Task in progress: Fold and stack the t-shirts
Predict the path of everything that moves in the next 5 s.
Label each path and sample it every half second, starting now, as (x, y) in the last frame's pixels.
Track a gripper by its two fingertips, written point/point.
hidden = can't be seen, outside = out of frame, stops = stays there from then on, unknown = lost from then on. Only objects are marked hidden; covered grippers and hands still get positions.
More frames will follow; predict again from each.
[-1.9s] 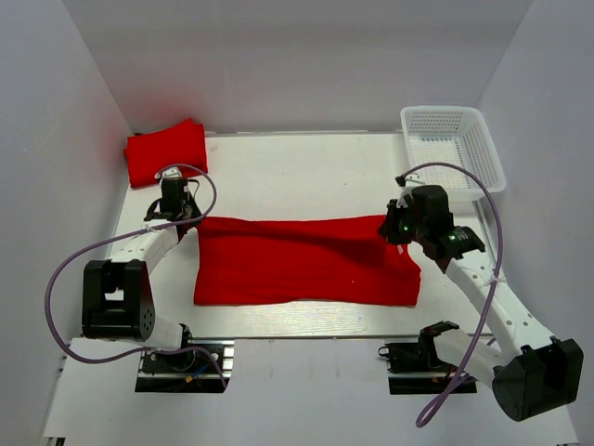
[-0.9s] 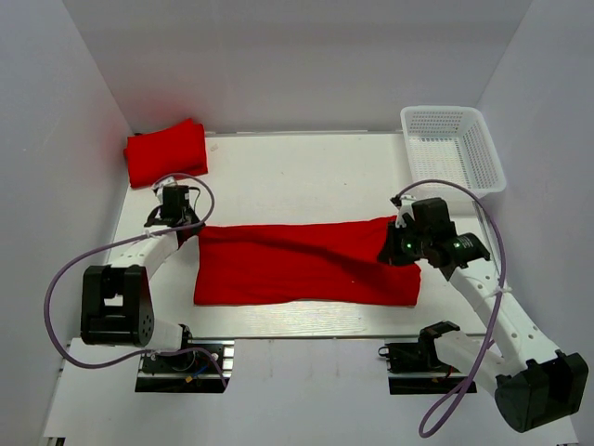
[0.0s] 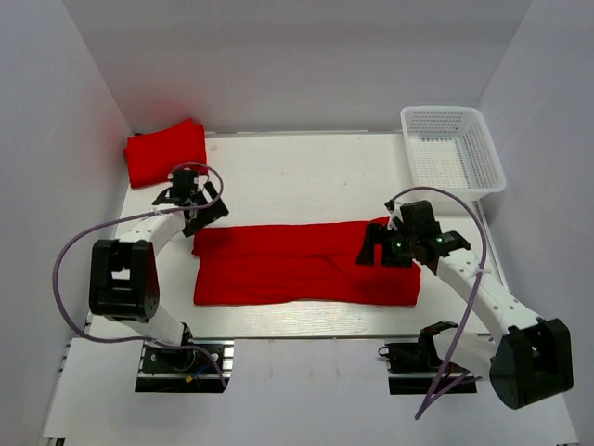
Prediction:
red t-shirt: (305, 264) (305, 263) (291, 246) (300, 247) (296, 246) (295, 246) (295, 246) (296, 245) (306, 220) stops
robot's left gripper: (201, 229)/(225, 215) (215, 243)/(240, 232) (220, 274)/(247, 264) (251, 317)/(277, 306) (271, 307)/(299, 304) (243, 237)/(273, 233) (211, 233)/(237, 221) (204, 230)/(231, 217) (209, 238)/(235, 227) (226, 245)/(252, 237) (255, 273)/(282, 275)
robot's right gripper: (356, 261)/(381, 263) (358, 255)/(385, 262) (333, 198)/(357, 203) (301, 171)/(321, 174) (288, 169)/(307, 171) (295, 164)/(317, 164) (300, 183)/(325, 181) (299, 211)/(325, 209) (302, 180)/(326, 179) (308, 183)/(332, 179) (343, 251)/(369, 250)

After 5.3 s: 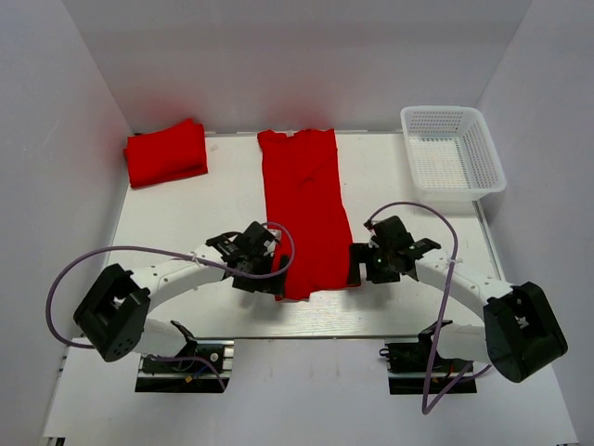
red t-shirt: (308, 216) (308, 216) (308, 216) (308, 214) (306, 201) (305, 192) (304, 186) stops
robot's left gripper: (256, 291)/(284, 296) (263, 292)/(286, 297) (282, 294)/(287, 295) (283, 288)/(283, 288) (282, 260)/(282, 260) (279, 223)/(279, 223) (270, 203)/(270, 203) (267, 187)/(267, 187) (266, 188)/(266, 188) (250, 170)/(276, 167) (244, 210)/(271, 209)
robot's right gripper: (347, 282)/(373, 281) (348, 286)/(368, 284) (354, 286)/(356, 286) (354, 280)/(354, 280) (350, 245)/(350, 245) (346, 217)/(346, 217) (343, 192)/(343, 192) (338, 177)/(338, 177) (336, 175)/(337, 175) (326, 168)/(350, 167) (338, 200)/(363, 201)

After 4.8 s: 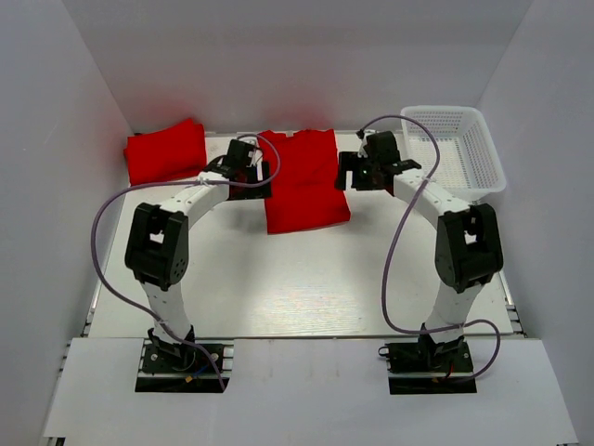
red t-shirt: (304, 181) (304, 181) (305, 181) (305, 183) (307, 196) (308, 208) (307, 200) (305, 195) (302, 190) stops
robot's left gripper: (241, 197)/(268, 196) (249, 219)/(275, 219) (251, 224)/(277, 225) (274, 224)/(274, 224) (272, 241)/(272, 241) (276, 249)/(276, 249) (278, 212)/(278, 212) (265, 187)/(265, 187) (261, 175)/(261, 175) (263, 167)/(263, 167) (249, 160)/(273, 155)
robot's right gripper: (335, 185)/(360, 185) (337, 208)/(361, 211) (339, 218)/(357, 221) (343, 223)/(343, 223) (352, 235)/(352, 235) (361, 245)/(361, 245) (351, 202)/(351, 202) (342, 167)/(342, 167) (337, 159)/(337, 159) (336, 161)/(336, 161) (322, 150)/(344, 154)

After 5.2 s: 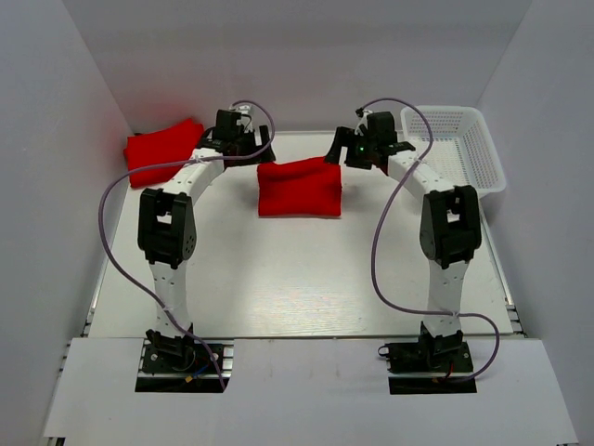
red t-shirt: (300, 189) (300, 189) (300, 189) (299, 186) (297, 183) (297, 183) (297, 183) (297, 183) (296, 183) (281, 175) (249, 156)
robot's left gripper: (250, 162)/(275, 159) (270, 184)/(292, 185) (277, 183)/(298, 184) (280, 162)/(301, 164) (275, 164)/(296, 164) (261, 140)/(286, 139) (253, 176)/(277, 178) (257, 181)/(276, 183) (272, 182)/(272, 182) (259, 157)/(259, 157) (235, 125)/(236, 125)
robot's right gripper: (325, 160)/(347, 164) (320, 170)/(340, 172) (321, 170)/(342, 172) (322, 177)/(343, 179) (325, 169)/(347, 171) (329, 169)/(352, 171) (330, 175)/(353, 177) (331, 178)/(355, 180) (345, 199)/(369, 203) (360, 202)/(385, 209) (365, 199)/(391, 207)

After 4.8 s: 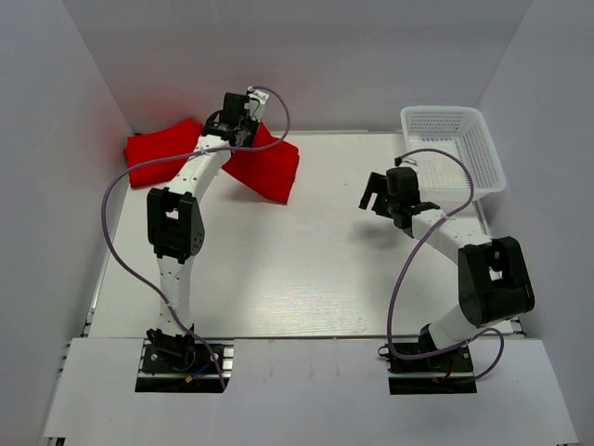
red t-shirt: (264, 164) (229, 144) (212, 133) (208, 116) (192, 105) (174, 114) (170, 123) (166, 135) (160, 143) stops
robot's left gripper: (246, 141)/(246, 141) (220, 119)/(220, 119) (198, 106)/(198, 106) (191, 91)/(192, 91) (174, 79)/(174, 79) (159, 91)/(159, 91) (154, 97)/(155, 98) (151, 120)/(152, 120) (129, 123)/(158, 123) (146, 127)/(175, 125) (261, 194)/(288, 197)
robot's right gripper: (363, 200)/(389, 207) (366, 200)/(392, 208) (366, 202)/(392, 209) (362, 203)/(388, 210) (359, 196)/(384, 202) (360, 186)/(386, 192) (361, 186)/(388, 193) (357, 182)/(383, 188) (356, 181)/(382, 187) (354, 182)/(381, 187) (363, 206)/(390, 212)

